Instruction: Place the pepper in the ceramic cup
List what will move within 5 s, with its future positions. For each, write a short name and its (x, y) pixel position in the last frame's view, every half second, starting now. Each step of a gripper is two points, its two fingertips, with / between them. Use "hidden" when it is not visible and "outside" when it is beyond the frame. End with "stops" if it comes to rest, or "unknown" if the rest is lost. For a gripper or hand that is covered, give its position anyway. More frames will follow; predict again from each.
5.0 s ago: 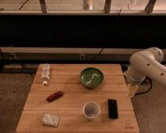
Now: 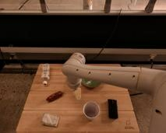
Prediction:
robot's right gripper: (77, 100)/(66, 85) (72, 101)/(62, 87) (68, 102)/(58, 88) (67, 102)/(57, 89) (66, 102)/(57, 89) (66, 103)/(57, 90) (66, 103)/(57, 90) (66, 102)/(57, 90) (64, 102)/(55, 90) (63, 102)/(53, 90) (62, 103)/(52, 92)

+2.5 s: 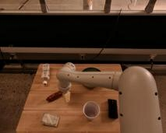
dark red pepper: (55, 97) (55, 97) (55, 97) (55, 97) (55, 97) (55, 97) (56, 96) (59, 96) (62, 96) (65, 96) (68, 96)
robot's right gripper: (66, 103)/(57, 90) (66, 103)/(57, 90) (66, 102)/(57, 90) (64, 102)/(55, 90) (63, 102)/(53, 90) (62, 103)/(52, 92) (58, 101)/(52, 95) (55, 98)/(54, 97) (61, 95)/(60, 94) (68, 92)/(67, 92) (71, 92)/(71, 91)

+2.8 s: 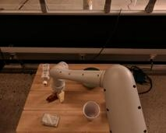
dark red pepper: (55, 97) (58, 96) (61, 96) (64, 96) (67, 96) (70, 96) (72, 96) (75, 95) (78, 95) (81, 96) (82, 97)
robot's right gripper: (60, 102)/(52, 94) (55, 99)/(53, 97) (58, 96)/(57, 95) (64, 93)/(64, 93) (69, 92)/(68, 91) (73, 92)/(73, 92) (77, 93)/(76, 92) (79, 94)/(78, 94) (81, 95)/(80, 94) (83, 97)/(82, 96) (85, 98)/(84, 97)

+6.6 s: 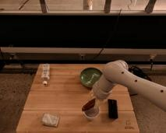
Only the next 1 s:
robot's right gripper: (91, 105)/(90, 104) (94, 107)/(91, 103) (99, 113)/(88, 97)

